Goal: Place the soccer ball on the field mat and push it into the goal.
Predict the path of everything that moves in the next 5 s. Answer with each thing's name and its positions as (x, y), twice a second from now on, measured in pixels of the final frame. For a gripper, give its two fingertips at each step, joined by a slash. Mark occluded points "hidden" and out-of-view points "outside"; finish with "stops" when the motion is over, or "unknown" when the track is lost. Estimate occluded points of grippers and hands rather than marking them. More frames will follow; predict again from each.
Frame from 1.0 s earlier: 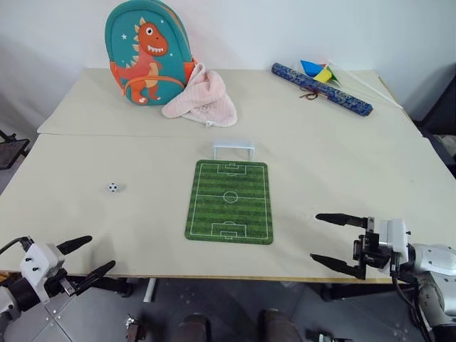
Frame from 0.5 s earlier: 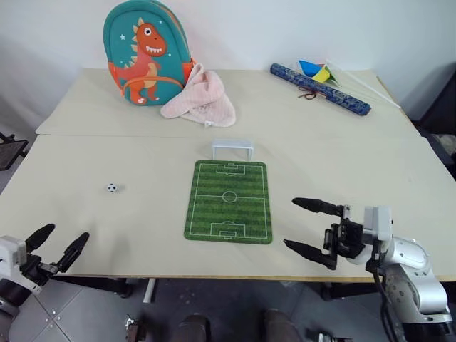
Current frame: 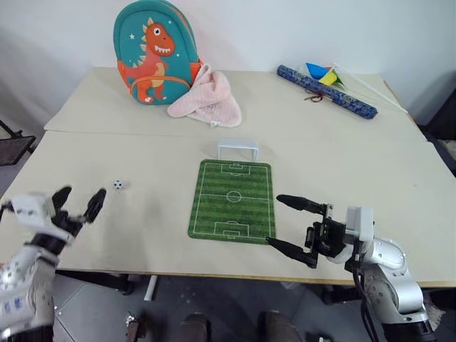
small black-and-white soccer ball: (118, 185) (110, 188) (110, 187) (141, 177) (192, 205) (216, 219) (230, 227) stops
left gripper: (70, 187)/(104, 190) (98, 178)/(128, 182) (108, 184)/(125, 187) (143, 173)/(153, 181) (198, 199)/(201, 213) (222, 212)/(223, 228) (239, 218)/(238, 236) (232, 210)/(232, 228) (179, 243)/(179, 249) (226, 251)/(226, 256) (238, 232)/(238, 237)
right gripper: (276, 197)/(266, 238) (277, 195)/(265, 235) (279, 193)/(265, 232) (293, 194)/(280, 234) (302, 218)/(294, 260) (307, 228)/(299, 270) (309, 232)/(300, 275) (307, 234)/(299, 274) (316, 220)/(305, 260) (313, 227)/(305, 267) (320, 229)/(309, 269)

